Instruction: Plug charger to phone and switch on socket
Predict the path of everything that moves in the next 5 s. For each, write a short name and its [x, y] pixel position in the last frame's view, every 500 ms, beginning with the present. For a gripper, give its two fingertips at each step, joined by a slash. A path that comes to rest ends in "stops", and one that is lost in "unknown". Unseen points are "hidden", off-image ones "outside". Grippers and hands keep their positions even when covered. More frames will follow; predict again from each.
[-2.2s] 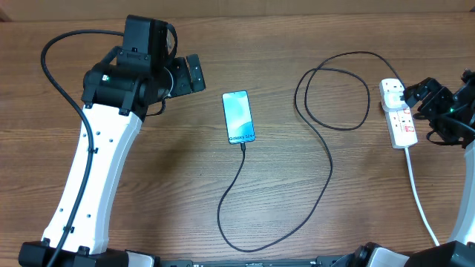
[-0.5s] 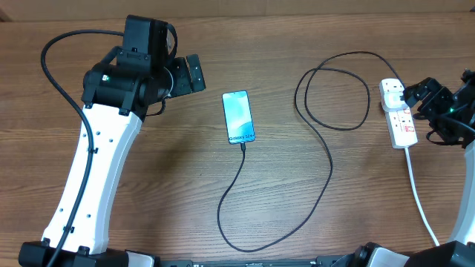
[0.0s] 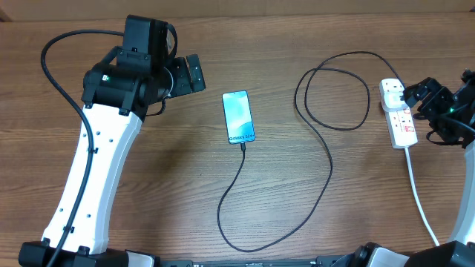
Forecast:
robot's left gripper: [158, 84]/[198, 74] [158, 84]/[198, 74] [153, 83]/[194, 73] [144, 62]/[186, 51] [138, 82]/[180, 80] [125, 122]/[169, 128] [130, 146]/[171, 151] [134, 154]/[173, 159] stops

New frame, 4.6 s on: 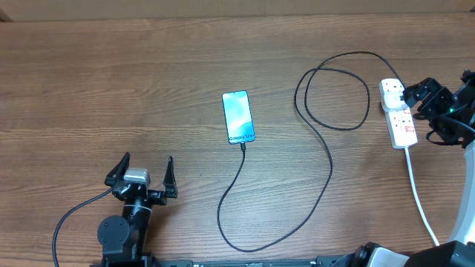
robot's right gripper: [406, 92]/[434, 118] [406, 92]/[434, 118] [406, 92]/[434, 118] [406, 92]/[434, 118] [407, 90]/[434, 115] [382, 89]/[411, 108] [374, 90]/[407, 102] [347, 111]/[386, 108] [337, 132]/[378, 123] [333, 147]/[373, 138] [337, 149]/[376, 142]

